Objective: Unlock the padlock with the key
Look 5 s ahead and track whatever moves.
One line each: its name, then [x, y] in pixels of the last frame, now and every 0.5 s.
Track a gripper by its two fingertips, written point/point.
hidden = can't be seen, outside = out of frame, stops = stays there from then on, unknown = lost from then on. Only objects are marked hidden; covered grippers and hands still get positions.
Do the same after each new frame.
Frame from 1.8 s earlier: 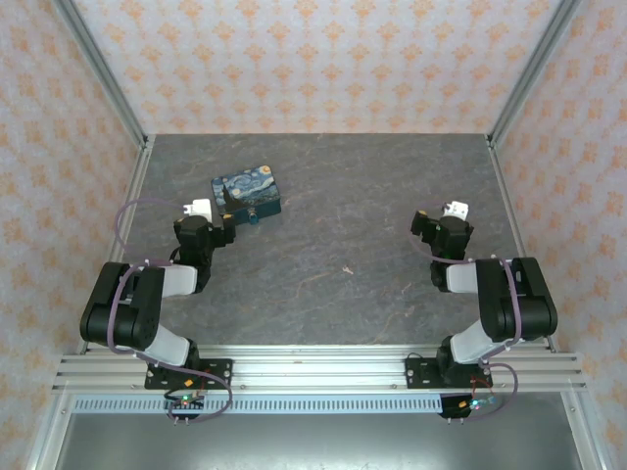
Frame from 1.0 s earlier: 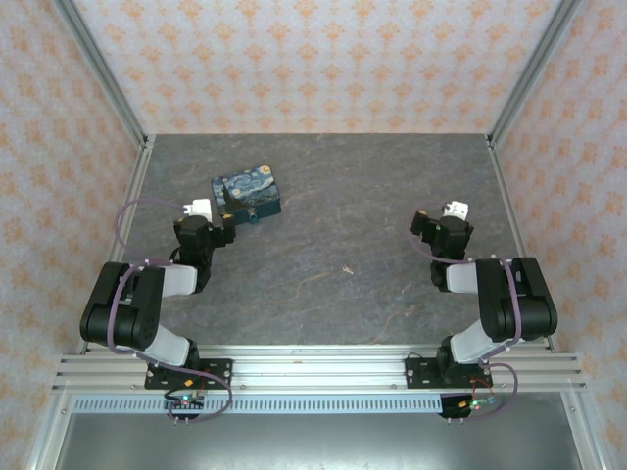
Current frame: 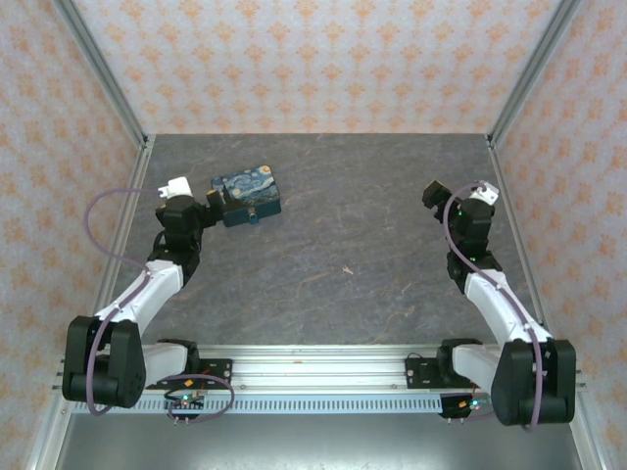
blue Starry Night tin box: [246, 196] [246, 196] [246, 196] [249, 195] [265, 196] [280, 211] [294, 227] stops
small blue padlock: [253, 218] [253, 218] [253, 218] [256, 218] [270, 219] [282, 236] [294, 253] stops
robot's left gripper: [174, 204]/[210, 194] [170, 188]/[202, 172] [201, 199]/[228, 183] [215, 198]/[238, 178] [235, 195]/[259, 176] [257, 215]/[285, 199] [262, 225]/[290, 210] [246, 208]/[277, 193] [246, 195]/[277, 178] [260, 214]/[287, 194] [262, 229]/[287, 210]
robot's right gripper: [437, 184]/[466, 202] [396, 196]/[417, 212] [325, 178]/[342, 190] [279, 174]/[291, 183] [287, 182]/[294, 188] [313, 209]/[320, 216] [322, 227]/[334, 239] [334, 221]/[350, 232] [352, 243]/[371, 250] [352, 255]/[367, 259] [347, 255]/[362, 258]

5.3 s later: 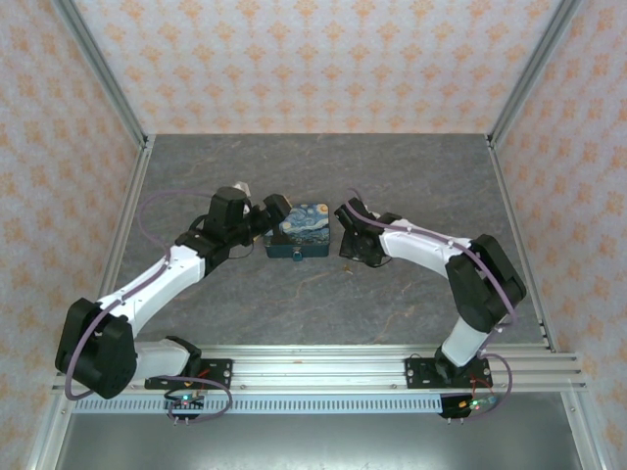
robot's right gripper: [349, 250]/[363, 254] [342, 253]/[354, 255] [342, 262]/[353, 263] [349, 265]/[349, 265] [351, 270]/[364, 275] [350, 274]/[366, 277] [352, 279]/[371, 278] [351, 282]/[367, 280] [356, 281]/[359, 281] [351, 286]/[365, 284] [348, 285]/[366, 282]

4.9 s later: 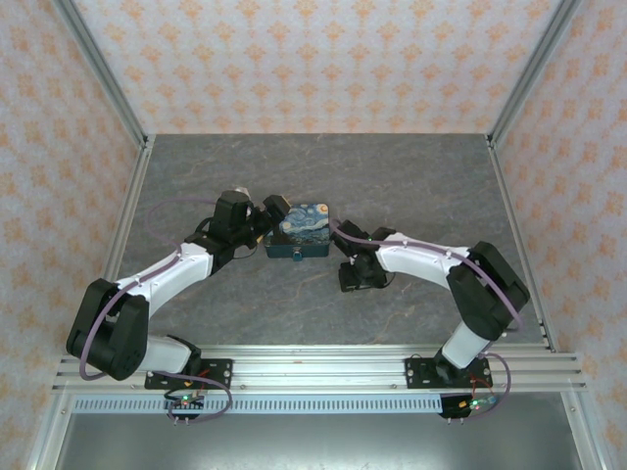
robot's right gripper: [349, 286]/[367, 283] [350, 286]/[364, 283] [355, 284]/[355, 284] [351, 280]/[351, 280] [354, 285]/[354, 285] [350, 282]/[350, 282] [353, 291]/[353, 291] [348, 291]/[360, 292] [348, 284]/[361, 288] [348, 286]/[360, 290] [349, 288]/[355, 290]

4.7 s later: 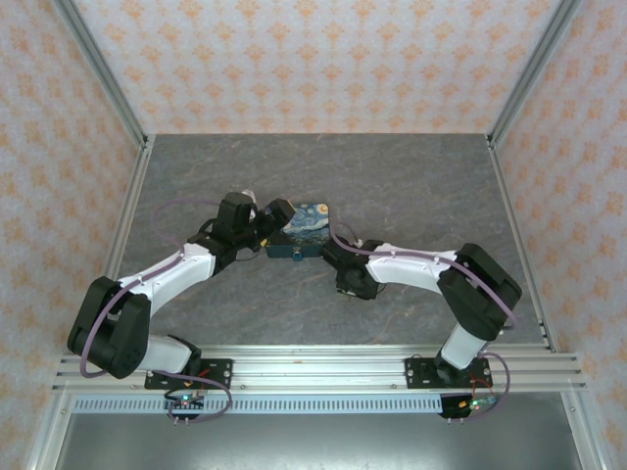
small silver keys on a ring: [349, 293] hidden hidden hidden hidden hidden [337, 286] [339, 286] [339, 286] [336, 286] hidden
robot's right gripper: [349, 288]/[359, 290] [352, 289]/[352, 289] [352, 285]/[352, 285] [348, 279]/[348, 279] [348, 284]/[348, 284] [341, 279]/[349, 281] [336, 274]/[351, 279] [338, 278]/[353, 284] [341, 280]/[353, 284] [340, 283]/[347, 284] [343, 283]/[343, 283]

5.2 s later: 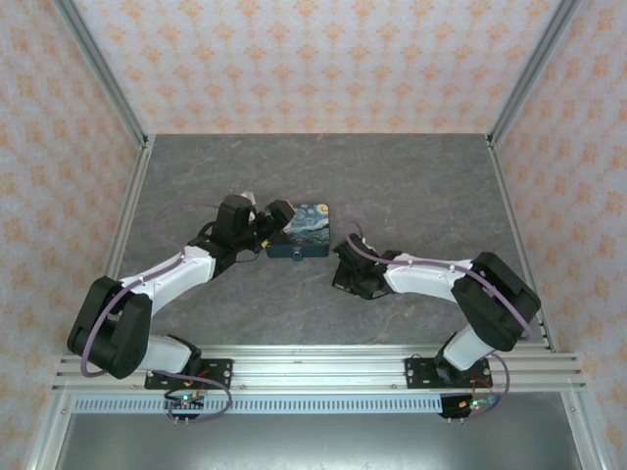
blue Starry Night tin box: [297, 230] [297, 230] [297, 231] [297, 231] [291, 234] [285, 238] stops
small blue padlock: [297, 257] [297, 257] [303, 254] [309, 252] [307, 254] [303, 256] stops
small silver keys on a ring: hidden hidden hidden hidden hidden [343, 254] [338, 244] [332, 231] stops
robot's left gripper: [272, 232]/[292, 212] [272, 233]/[292, 212] [275, 234]/[295, 214] [298, 246]/[318, 228] [268, 257]/[290, 238] [283, 260]/[302, 242] [314, 241]/[325, 228] [323, 233]/[331, 223] [328, 232]/[332, 226] [333, 229]/[335, 225] [334, 226]/[334, 226]
robot's right gripper: [343, 283]/[343, 283] [345, 286]/[345, 286] [346, 285]/[346, 285] [343, 288]/[343, 288] [344, 284]/[344, 284] [350, 258]/[350, 258] [341, 228]/[341, 228] stops

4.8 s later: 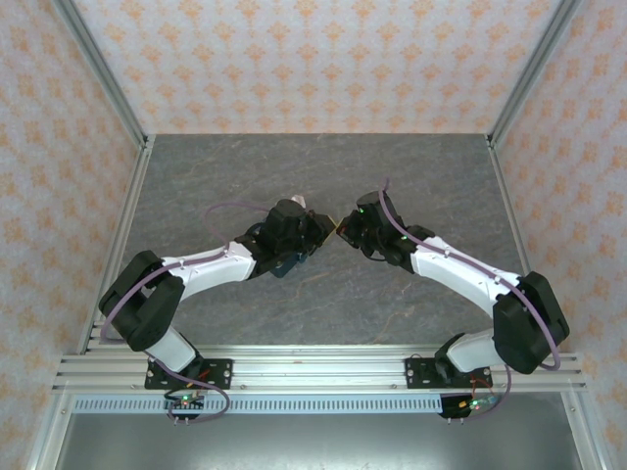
small silver keys on a ring: [334, 228] [337, 228] [340, 224] [347, 205] [354, 203] stops
robot's left gripper: [334, 227]/[335, 225] [335, 228]/[335, 227] [334, 215]/[334, 215] [345, 195]/[345, 195] [351, 195]/[351, 195] [354, 189]/[355, 189] stops
robot's right gripper: [341, 228]/[341, 228] [343, 228]/[345, 229] [373, 212]/[382, 226] [361, 196]/[365, 205] [356, 188]/[359, 195] [355, 188]/[357, 194] [356, 192]/[357, 194] [355, 193]/[357, 196] [355, 196]/[355, 197] [358, 197]/[358, 197] [360, 199]/[360, 199]

